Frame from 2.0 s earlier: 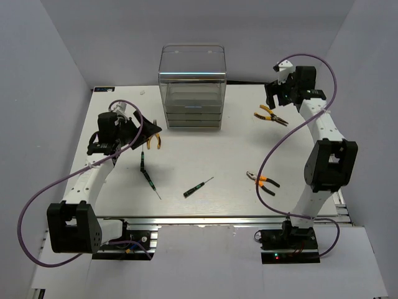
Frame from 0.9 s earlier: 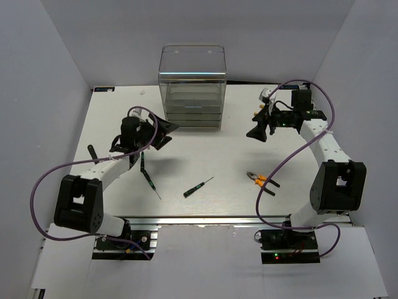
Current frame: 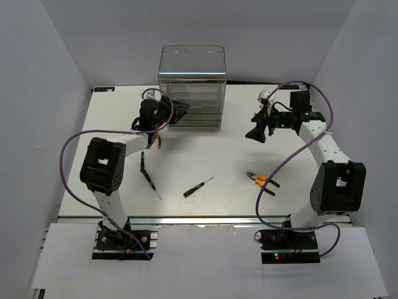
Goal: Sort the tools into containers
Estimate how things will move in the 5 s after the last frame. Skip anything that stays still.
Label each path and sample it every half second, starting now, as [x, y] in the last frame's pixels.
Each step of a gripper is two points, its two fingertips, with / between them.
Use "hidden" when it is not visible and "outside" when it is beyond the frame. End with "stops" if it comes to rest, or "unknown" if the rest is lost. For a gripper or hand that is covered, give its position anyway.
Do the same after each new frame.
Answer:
robot's left gripper: [186, 111]/[189, 106] [188, 107]/[189, 105] [189, 106]/[189, 106] [186, 102]/[186, 102] [186, 101]/[187, 100] [186, 100]/[187, 99] [173, 109]/[179, 103] [155, 142]/[164, 138] [149, 135]/[156, 133] [147, 139]/[152, 139] [151, 142]/[152, 141]
robot's right gripper: [245, 135]/[251, 121] [245, 135]/[251, 121] [244, 135]/[250, 121] [229, 120]/[237, 111] [218, 94]/[225, 93] [212, 93]/[214, 93] [213, 92]/[213, 92] [213, 89]/[213, 89] [214, 86]/[214, 86] stops

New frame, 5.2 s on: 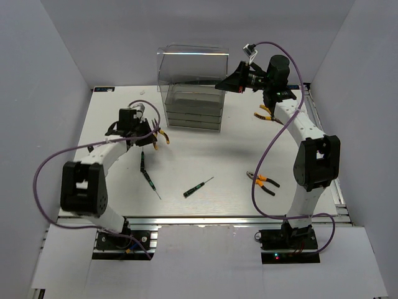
small yellow needle-nose pliers: [159, 135] [172, 131] [182, 110] [190, 99] [199, 99] stops
robot's left gripper: [154, 140]/[156, 140] [170, 138]/[171, 137] [182, 115]/[183, 114] [187, 100]/[187, 98] [188, 96]/[189, 88] [182, 115]/[183, 112] [183, 98]/[185, 93] [183, 89]/[184, 85] [183, 86]/[183, 81] [183, 79]/[184, 74] [184, 80]/[184, 75]
robot's right gripper: [216, 85]/[216, 85] [216, 85]/[216, 85] [216, 85]/[216, 85] [216, 85]/[216, 85] [217, 84]/[217, 84] [217, 84]/[217, 84] [217, 84]/[217, 84] [218, 82]/[219, 82] [232, 89]/[236, 86] [250, 118]/[256, 109] [272, 109]/[287, 104]

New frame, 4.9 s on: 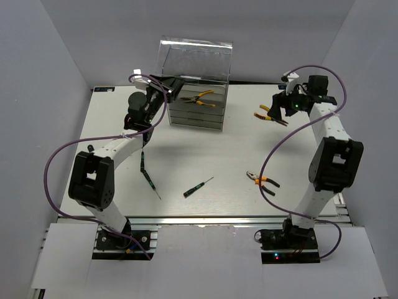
yellow and black long-nose pliers: [270, 116] [270, 116] [270, 116] [269, 117] [269, 125] [227, 145] [202, 135] [199, 117] [201, 99] [203, 96] [204, 94]
robot's left gripper: [184, 79]/[184, 75] [184, 80]/[185, 75] [184, 80]/[185, 75] [184, 80]/[185, 75] [184, 80]/[185, 75] [184, 73]/[184, 68] [183, 71]/[183, 66] [182, 64]/[182, 58] stops
robot's right gripper: [267, 114]/[281, 107] [270, 104]/[284, 101] [266, 113]/[276, 111] [269, 115]/[271, 114] [266, 123]/[267, 122] [223, 143]/[223, 140] [197, 130]/[196, 128] [190, 110]/[189, 108] [195, 85]/[196, 83] [199, 92]/[202, 81] [197, 114]/[196, 93]

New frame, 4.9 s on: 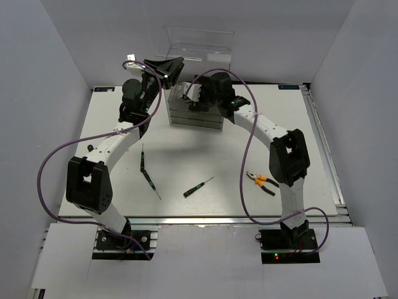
orange and black combination pliers: [262, 182] [262, 182] [262, 182] [262, 182] [262, 182] [253, 173] [222, 139] [196, 104] [197, 103] stops
robot's left gripper: [182, 63]/[182, 58] [182, 63]/[181, 58] [182, 64]/[181, 59] [182, 64]/[182, 59] [182, 64]/[182, 59] [182, 64]/[182, 59] [182, 65]/[181, 60] [182, 65]/[181, 60] [182, 65]/[181, 60] [182, 65]/[181, 60] [180, 75]/[180, 69]
robot's right gripper: [195, 101]/[199, 82] [217, 156]/[209, 139] [258, 178]/[254, 162] [267, 183]/[265, 171] [265, 184]/[264, 177] [260, 175]/[259, 174] [219, 139]/[218, 138] [198, 94]/[198, 93] [202, 89]/[202, 88] [201, 102]/[204, 83] [199, 106]/[202, 88]

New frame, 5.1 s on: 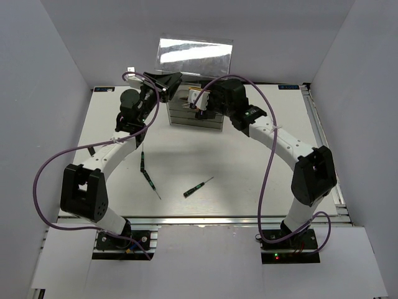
clear drawer organizer with hinged lid: [196, 81] [196, 83] [197, 85] [197, 85] [197, 85] [197, 85] [196, 86] [196, 88] stops
robot's left gripper: [179, 78]/[179, 73] [175, 102]/[176, 95] [166, 120]/[168, 112] [171, 131]/[173, 125] [182, 117]/[183, 113] [189, 116]/[190, 112] [190, 114]/[190, 112] [189, 117]/[189, 117] [184, 133]/[186, 129] [179, 132]/[183, 124] [126, 148]/[134, 136]
robot's right gripper: [199, 107]/[203, 89] [199, 106]/[204, 87] [207, 147]/[203, 131] [214, 156]/[213, 147] [224, 146]/[224, 141] stops

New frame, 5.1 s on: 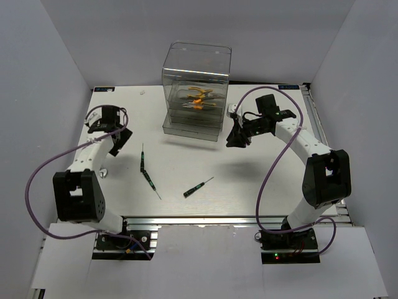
black-handled adjustable wrench: [98, 163] hidden [98, 163] [98, 163] [98, 166] [97, 169] [97, 169] [100, 166] [103, 162] [106, 161] [115, 160]
robot's left gripper: [118, 151]/[127, 139] [98, 164]/[112, 158] [89, 161]/[101, 155] [95, 160]/[104, 155] [93, 166]/[102, 160] [91, 168]/[101, 162] [93, 173]/[102, 168] [98, 172]/[104, 168] [106, 165]/[106, 165] [111, 160]/[112, 159] [121, 160]/[122, 159]
robot's right gripper: [226, 145]/[227, 140] [227, 141]/[228, 136] [228, 141]/[229, 136] [230, 141]/[231, 136] stops

